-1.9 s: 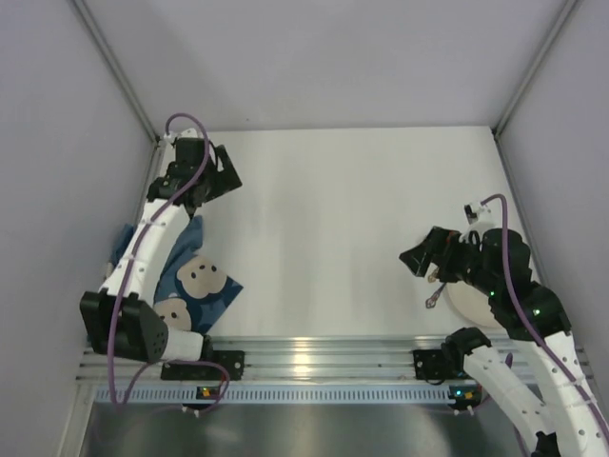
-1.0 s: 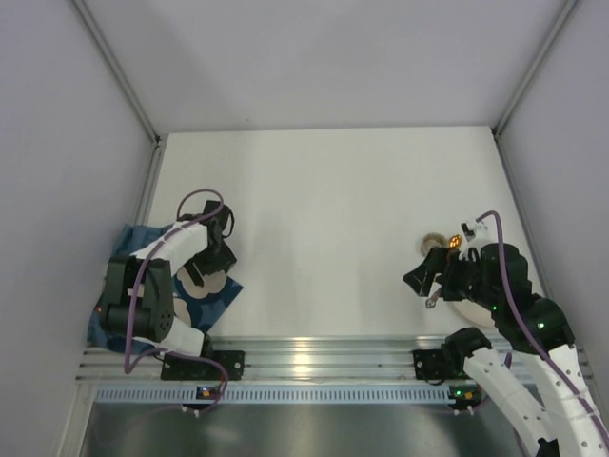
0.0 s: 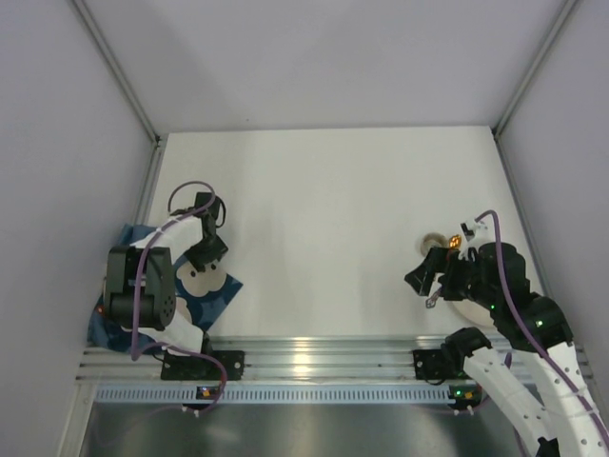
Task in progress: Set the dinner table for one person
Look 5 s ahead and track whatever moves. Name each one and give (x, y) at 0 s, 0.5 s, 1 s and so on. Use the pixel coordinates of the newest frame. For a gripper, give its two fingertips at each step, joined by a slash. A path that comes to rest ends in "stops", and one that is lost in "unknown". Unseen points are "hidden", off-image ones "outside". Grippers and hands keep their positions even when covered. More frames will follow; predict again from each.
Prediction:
blue cartoon placemat: (158, 288) (156, 287) (164, 281) (232, 240) (285, 223) (311, 230) stops
small beige cup: (434, 246) (434, 246) (434, 246) (434, 246) (434, 246) (434, 246) (434, 246) (434, 246) (434, 246) (434, 246) (428, 232)
robot's left gripper: (202, 270)/(216, 260) (198, 270)/(201, 268) (211, 245)/(211, 245) (322, 195)/(322, 195) (368, 224)/(368, 224) (397, 237)/(403, 238) (379, 223)/(408, 228) (272, 217)/(304, 211) (239, 237)/(273, 232) (223, 254)/(257, 250) (220, 254)/(255, 250)
robot's right gripper: (407, 276)/(438, 278) (405, 276)/(437, 278) (407, 276)/(439, 278) (414, 276)/(447, 279) (420, 281)/(453, 285) (421, 282)/(454, 286) (425, 279)/(459, 285) (417, 260)/(454, 266) (406, 243)/(427, 245) (417, 239)/(429, 241) (422, 241)/(423, 241)

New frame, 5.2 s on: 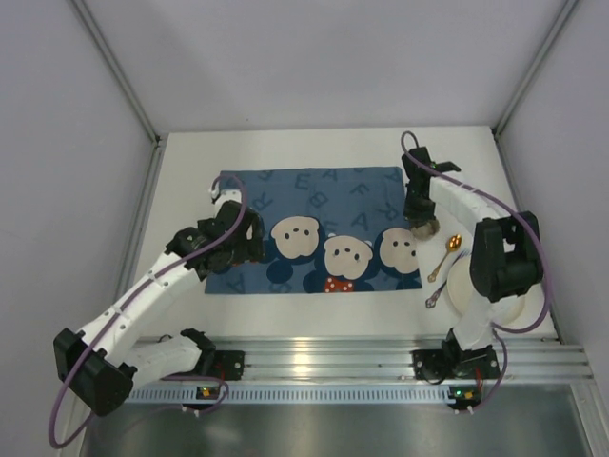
small beige cup: (425, 227) (378, 190) (368, 186) (374, 191) stops
cream round plate: (485, 290) (485, 290) (485, 290) (485, 290) (485, 290) (485, 290) (485, 290) (487, 290) (494, 289) (463, 241) (384, 223)
robot's left gripper: (221, 253)/(256, 250) (222, 248)/(256, 244) (220, 249)/(255, 245) (243, 246)/(277, 243) (236, 257)/(272, 252) (237, 260)/(273, 261) (237, 260)/(272, 264) (242, 262)/(276, 266) (241, 260)/(274, 265) (242, 255)/(275, 259) (225, 248)/(261, 247)
robot's right gripper: (414, 226)/(414, 226) (364, 191)/(365, 192) (349, 184)/(369, 185) (398, 176)/(426, 183) (409, 218)/(439, 227) (434, 212)/(466, 224) (451, 243)/(479, 258) (449, 269)/(468, 278) (464, 272)/(464, 272) (438, 223)/(439, 223) (294, 210)/(294, 210)

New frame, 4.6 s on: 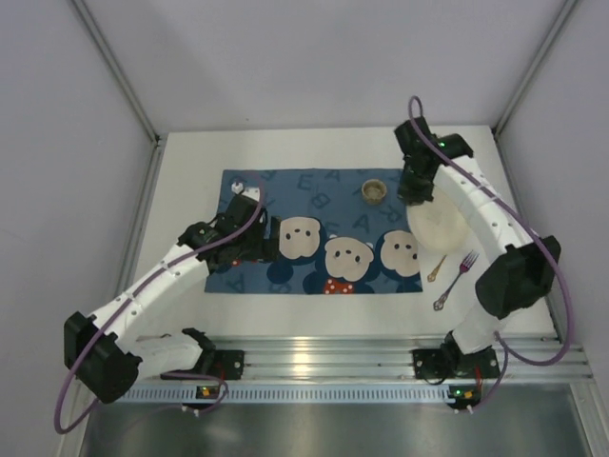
cream round plate: (439, 221) (371, 224) (304, 226) (299, 227) stops
iridescent purple fork: (456, 281) (456, 281) (456, 281) (456, 281) (456, 281) (456, 281) (456, 281) (457, 282) (445, 255) (411, 237) (363, 247)
robot's left gripper: (241, 249)/(275, 252) (220, 250)/(257, 248) (212, 258)/(248, 255) (215, 258)/(252, 256) (229, 260)/(264, 260) stops
robot's right gripper: (408, 204)/(408, 204) (285, 221)/(286, 221) (259, 227)/(271, 227) (276, 228)/(301, 226) (414, 220)/(448, 233) (446, 257)/(476, 278) (456, 271)/(472, 282) (459, 274)/(466, 279) (464, 276)/(465, 276) (399, 214)/(399, 214) (361, 238)/(362, 238)

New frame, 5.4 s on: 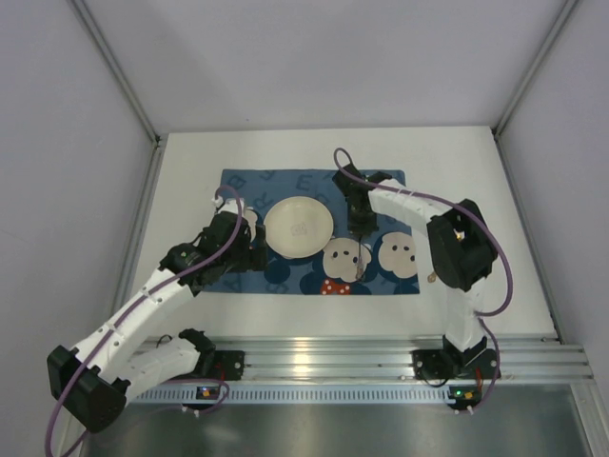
iridescent purple fork: (361, 248) (315, 241) (242, 239) (233, 241) (234, 241) (234, 241) (234, 241) (234, 241) hidden (234, 241) (234, 241)
robot's left gripper: (231, 259)/(265, 258) (220, 252)/(256, 250) (207, 259)/(243, 252) (197, 270)/(232, 261) (196, 271)/(231, 262) (200, 269)/(235, 262) (223, 256)/(258, 252) (234, 251)/(268, 249) (236, 252)/(270, 251) (240, 249)/(274, 249) (241, 247)/(275, 247)
robot's right gripper: (360, 238)/(360, 238) (302, 219)/(302, 219) (243, 240)/(244, 240) (233, 230)/(233, 230) (231, 231)/(243, 236) (243, 224)/(263, 228) (408, 204)/(427, 214) (447, 254)/(459, 261) (446, 256)/(452, 259) (441, 250)/(446, 253) (439, 247)/(444, 251)

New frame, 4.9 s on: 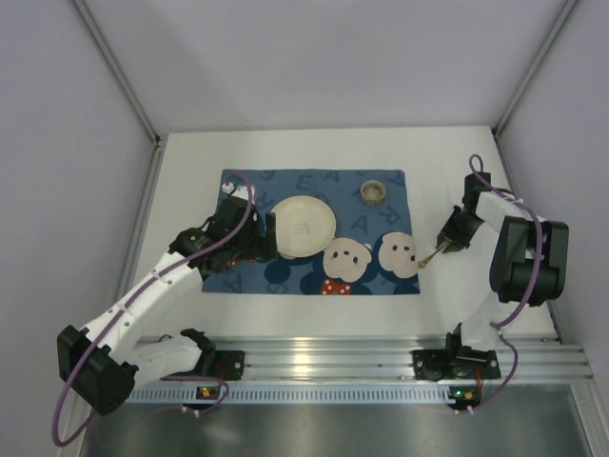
gold spoon: (440, 249) (441, 250) (416, 230) (381, 220) (352, 230) stops
robot's left gripper: (241, 247)/(275, 247) (241, 247)/(275, 247) (241, 247)/(275, 247) (242, 245)/(276, 245) (233, 245)/(268, 244) (225, 250)/(260, 248) (225, 238)/(261, 237) (219, 226)/(253, 231) (213, 222)/(243, 222) (197, 227)/(227, 224) (202, 222)/(231, 220)
robot's right gripper: (439, 247)/(444, 251) (443, 248)/(445, 249) (445, 247)/(445, 248) (371, 212)/(371, 212) (350, 225)/(350, 225) (346, 228)/(356, 228) (331, 224)/(357, 221) (351, 251)/(384, 241) (365, 264)/(397, 254) (363, 266)/(394, 253) (368, 256)/(401, 249)

